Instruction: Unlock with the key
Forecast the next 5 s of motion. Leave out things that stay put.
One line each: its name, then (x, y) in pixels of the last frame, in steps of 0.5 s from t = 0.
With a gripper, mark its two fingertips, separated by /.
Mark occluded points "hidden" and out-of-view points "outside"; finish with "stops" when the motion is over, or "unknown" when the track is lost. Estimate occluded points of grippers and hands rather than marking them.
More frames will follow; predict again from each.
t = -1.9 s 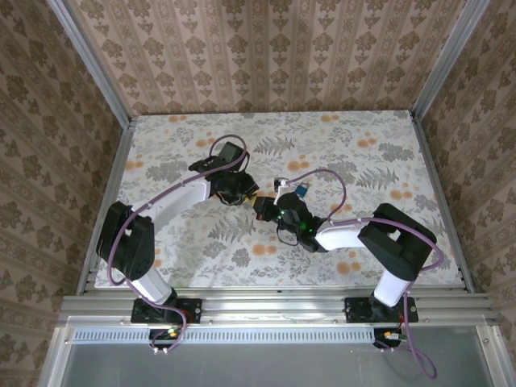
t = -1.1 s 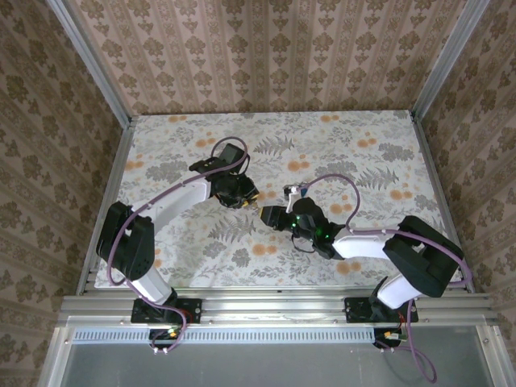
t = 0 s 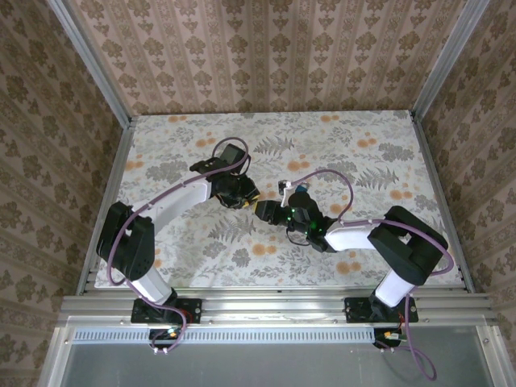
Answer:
black padlock: (248, 200) (248, 200) (247, 199) (246, 197) (244, 194) (244, 190) (243, 191) stops
silver keys on a ring: (252, 207) (252, 207) (251, 205) (250, 203) (249, 199) (249, 195) (248, 196) (248, 198) stops
robot's left gripper: (249, 202)/(255, 198) (249, 201)/(255, 197) (248, 199)/(253, 195) (248, 196)/(254, 192) (248, 192)/(253, 187) (248, 184)/(252, 180) (249, 180)/(252, 176) (244, 182)/(248, 178) (245, 192)/(249, 187) (247, 193)/(251, 188) (250, 194)/(254, 190)
robot's right gripper: (255, 205)/(262, 206) (255, 206)/(257, 206) (254, 203)/(255, 203) (255, 201)/(255, 201) (255, 197)/(255, 198) (253, 192)/(253, 192) (254, 189)/(254, 189) (258, 203)/(265, 203) (258, 199)/(266, 199) (253, 200)/(260, 199) (249, 197)/(255, 197)

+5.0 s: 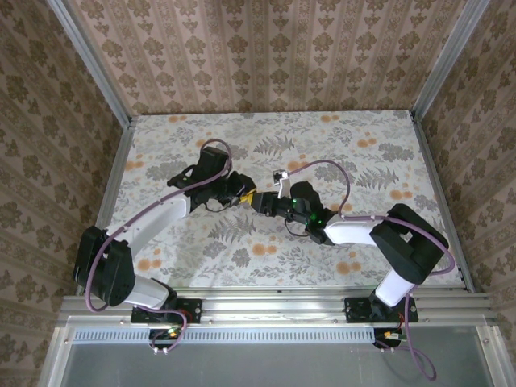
black padlock: (246, 194) (246, 193) (258, 191) (258, 197) (259, 199) (260, 196) (260, 195) (254, 195) (245, 195) (236, 197) (233, 198)
silver keys on a ring: (249, 202) (250, 201) (263, 206) (266, 209) (268, 211) (269, 207) (269, 205) (262, 204) (252, 204) (244, 207) (240, 209)
robot's left gripper: (250, 194)/(254, 190) (248, 194)/(256, 185) (231, 188)/(242, 179) (238, 184)/(250, 180) (244, 191)/(254, 189) (238, 191)/(250, 188) (243, 183)/(254, 181) (225, 182)/(237, 178) (212, 189)/(224, 182) (213, 193)/(225, 186) (213, 195)/(225, 187)
robot's right gripper: (249, 197)/(255, 197) (251, 195)/(254, 195) (260, 200)/(261, 200) (261, 208)/(262, 208) (265, 207)/(266, 206) (267, 205)/(268, 204) (264, 203)/(265, 202) (260, 205)/(261, 204) (243, 202)/(244, 203) (234, 202)/(235, 203) (233, 201)/(237, 204)

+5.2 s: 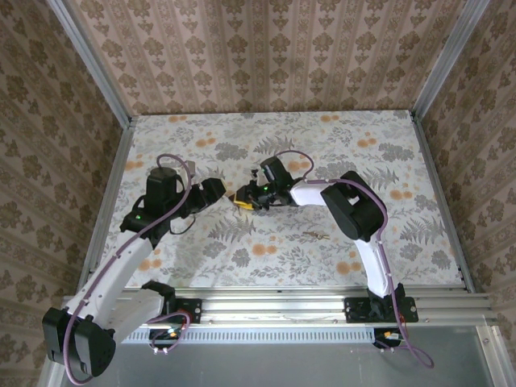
silver keys on a ring: (317, 235) (317, 235) (317, 235) (317, 235) (317, 235) (317, 235) (317, 235) (316, 237) (313, 240) (310, 243) (309, 245)
robot's left gripper: (213, 195)/(225, 187) (214, 195)/(225, 187) (216, 198)/(227, 191) (231, 212)/(245, 206) (254, 215)/(268, 211) (261, 216)/(276, 213) stops
robot's right gripper: (235, 200)/(240, 204) (245, 202)/(251, 205) (258, 200)/(264, 202) (282, 202)/(289, 204) (313, 217)/(322, 219) (314, 226)/(322, 227) (312, 230)/(318, 232) (308, 236)/(317, 237) (307, 240)/(316, 239) (309, 240)/(310, 239) (307, 240)/(308, 240)

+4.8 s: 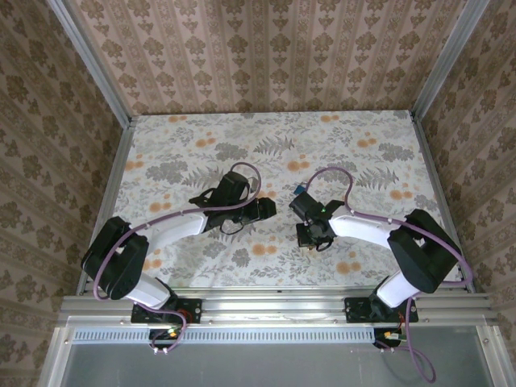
silver keys on a ring: (309, 245) hidden hidden (291, 202) (292, 198) stops
robot's left gripper: (261, 216)/(275, 212) (258, 211)/(271, 207) (267, 189)/(278, 189) (285, 192)/(290, 196) (292, 194)/(295, 197) (294, 196)/(296, 198) (293, 198)/(294, 199) (291, 198)/(292, 199) (290, 200)/(291, 200) (288, 200)/(288, 200) (285, 198)/(290, 200)
robot's right gripper: (308, 240)/(308, 240) (305, 226)/(306, 226) (297, 204)/(298, 204) (292, 193)/(293, 194) (291, 189)/(292, 189) (292, 186)/(292, 186) stops

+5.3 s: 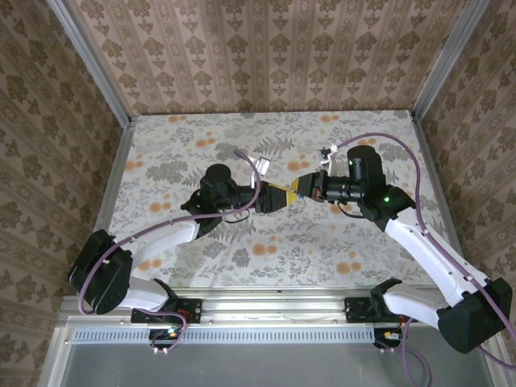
silver keys on a ring: (292, 193) (293, 194) (294, 194) (294, 194) (294, 193) (293, 193) (294, 193) (294, 193) (292, 193) (292, 195) (293, 206)
robot's left gripper: (290, 194)/(295, 197) (294, 197)/(297, 199) (292, 200)/(293, 201) (290, 196)/(296, 200) (296, 195)/(299, 198) (295, 199)/(296, 200) (292, 200)/(293, 201) (291, 202)/(291, 202) (288, 202)/(288, 202) (285, 203)/(285, 203) (285, 213)/(285, 213)
robot's right gripper: (292, 186)/(293, 186) (295, 185)/(295, 185) (296, 184)/(296, 184) (295, 182)/(295, 182) (295, 183)/(295, 183) (295, 182)/(296, 183) (296, 182)/(296, 182) (296, 182)/(296, 182) (297, 183)/(297, 183) (299, 188)/(304, 189) (294, 196)/(297, 197)

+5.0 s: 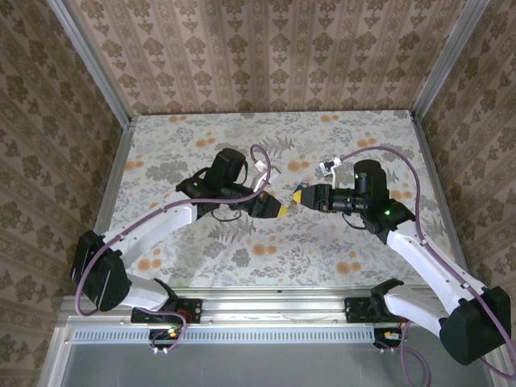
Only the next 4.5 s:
silver keys on a ring: (293, 206) (291, 208) (288, 211) (287, 202) (287, 194) (288, 191) (290, 190) (284, 199) (286, 204) (285, 206)
robot's left gripper: (285, 213)/(285, 213) (286, 214)/(286, 214) (283, 210)/(285, 210) (266, 198)/(271, 200) (277, 193)/(279, 195) (282, 194)/(283, 195) (285, 195)/(285, 196) (277, 197)/(277, 197) (276, 208)/(276, 208) (279, 207)/(279, 207)
robot's right gripper: (294, 196)/(297, 197) (290, 201)/(292, 201) (288, 205)/(289, 205) (289, 195)/(289, 195) (290, 185)/(291, 186) (291, 183)/(292, 183) (293, 181)/(293, 182) (305, 187)/(309, 188) (294, 196)/(298, 197) (286, 205)/(288, 204)

